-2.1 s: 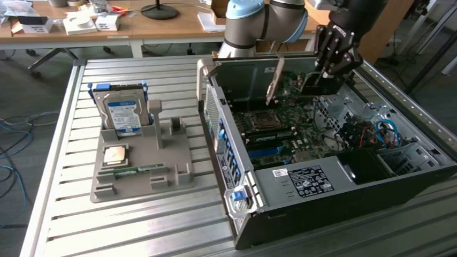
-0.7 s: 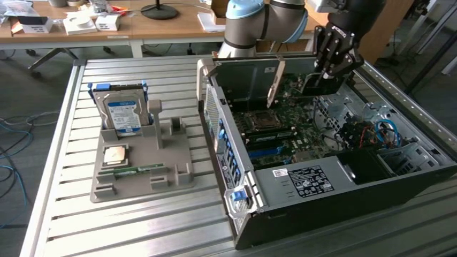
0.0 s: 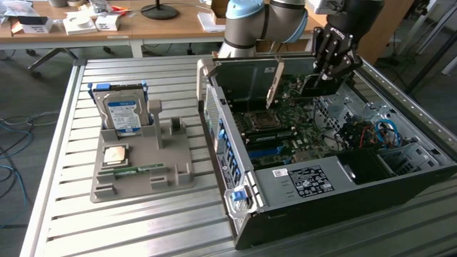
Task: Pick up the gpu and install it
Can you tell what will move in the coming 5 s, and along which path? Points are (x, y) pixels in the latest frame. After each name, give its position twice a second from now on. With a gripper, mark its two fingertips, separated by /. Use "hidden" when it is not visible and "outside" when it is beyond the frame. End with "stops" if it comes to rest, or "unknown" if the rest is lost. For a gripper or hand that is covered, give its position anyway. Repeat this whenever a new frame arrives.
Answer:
graphics card: (306, 85) (305, 86) (305, 86) (305, 87) (304, 89) (303, 91) stops
gripper: (315, 80)/(319, 85) (314, 81)/(318, 86) (314, 81)/(318, 86) (313, 82)/(317, 87) (312, 84)/(316, 89) (312, 86)/(315, 91) stops

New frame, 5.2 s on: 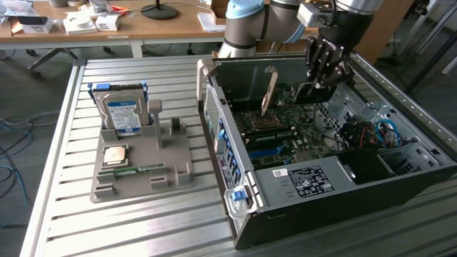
graphics card: (301, 94) (301, 95) (300, 95) (300, 96) (298, 98) (298, 99) stops
gripper: (309, 88)/(312, 93) (308, 90)/(312, 95) (308, 90)/(311, 95) (307, 91)/(311, 97) (306, 94)/(310, 99) (306, 95)/(309, 100) stops

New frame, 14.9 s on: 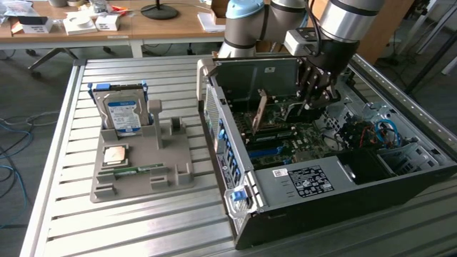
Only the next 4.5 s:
graphics card: (290, 113) (290, 115) (290, 117) (289, 119) (287, 121) (287, 122) (285, 123) (283, 124) (281, 124) (279, 125)
gripper: (299, 108)/(303, 113) (300, 110)/(303, 115) (300, 111)/(303, 116) (299, 113)/(302, 119) (297, 116)/(301, 122) (297, 118)/(300, 123) (295, 118)/(299, 123) (293, 118)/(296, 124) (291, 119)/(294, 124) (289, 119)/(292, 125)

